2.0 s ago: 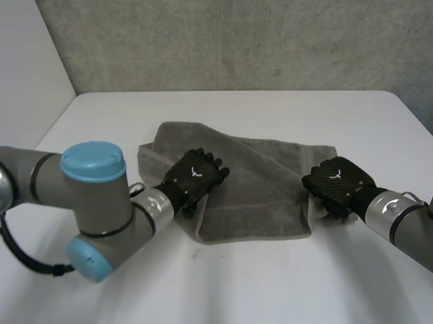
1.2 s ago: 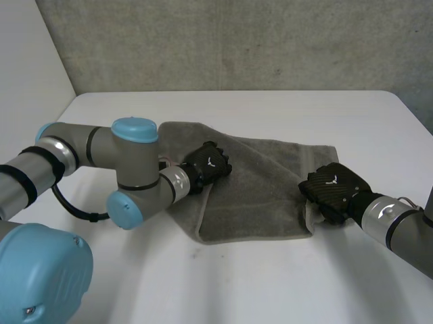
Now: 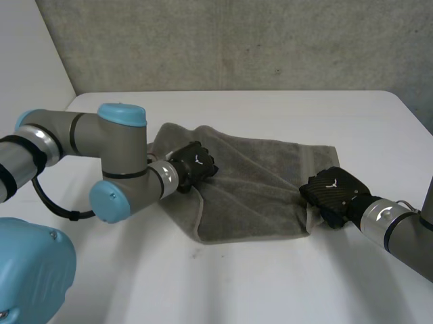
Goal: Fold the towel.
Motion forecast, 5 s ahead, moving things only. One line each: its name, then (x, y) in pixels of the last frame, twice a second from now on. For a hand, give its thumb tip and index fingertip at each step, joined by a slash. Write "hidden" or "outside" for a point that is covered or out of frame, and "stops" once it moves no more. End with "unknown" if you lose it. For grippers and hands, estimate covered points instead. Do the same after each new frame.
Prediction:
grey towel: (244, 185) (242, 185) (242, 185) (242, 185) (240, 187) (237, 190) (242, 196) (255, 203) (255, 192) (246, 170) (249, 170)
left hand: (191, 187)/(214, 171) (180, 186)/(203, 169) (172, 183)/(197, 164) (171, 187)/(195, 166) (148, 194)/(173, 170) (106, 200)/(134, 171) (92, 197)/(117, 168) (118, 165)/(133, 149) (126, 154)/(137, 143) (122, 156)/(131, 144) (110, 157)/(119, 144)
right hand: (325, 218)/(304, 194) (325, 220)/(304, 196) (325, 221)/(304, 197) (325, 222)/(303, 199) (338, 218)/(316, 195) (358, 212)/(337, 189) (375, 197)/(354, 175) (368, 169)/(351, 150) (360, 168)/(344, 150) (353, 186)/(335, 165) (366, 222)/(337, 182)

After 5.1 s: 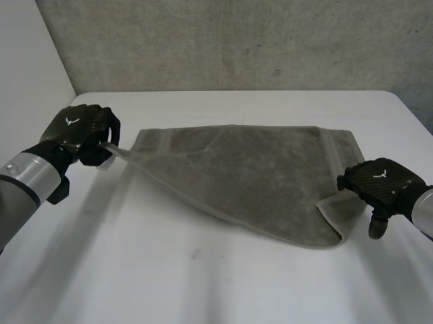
grey towel: (252, 176) (252, 180) (253, 181) (251, 177) (246, 168) (260, 196) (263, 197) (263, 193) (264, 189) (276, 191) (318, 198)
left hand: (105, 157)/(114, 143) (110, 164)/(120, 153) (111, 167)/(121, 157) (106, 165)/(116, 155) (91, 163)/(101, 152) (87, 193)/(100, 179) (104, 190)/(118, 165) (125, 179)/(140, 141) (143, 174)/(159, 124) (144, 192)/(163, 135) (145, 195)/(164, 138)
right hand: (375, 234)/(341, 186) (352, 215)/(314, 178) (337, 219)/(304, 194) (347, 206)/(322, 186) (405, 166)/(384, 142) outside outside outside (393, 162)/(377, 119) (401, 222)/(385, 194) outside

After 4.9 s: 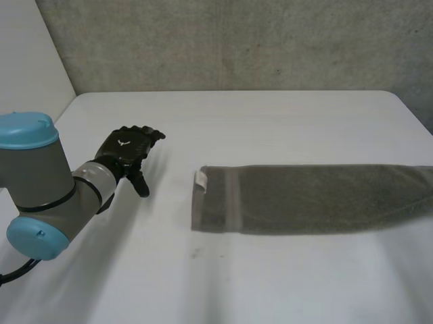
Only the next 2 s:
grey towel: (325, 198) (287, 196) (262, 196) (253, 196) (238, 195)
left hand: (145, 194)/(164, 137) (144, 199)/(163, 142) (145, 202)/(164, 144) (148, 202)/(168, 144) (151, 205)/(171, 146)
right hand: outside (298, 180)/(275, 148) (262, 225)/(238, 192) (293, 226)/(273, 195) (215, 230)/(194, 200)

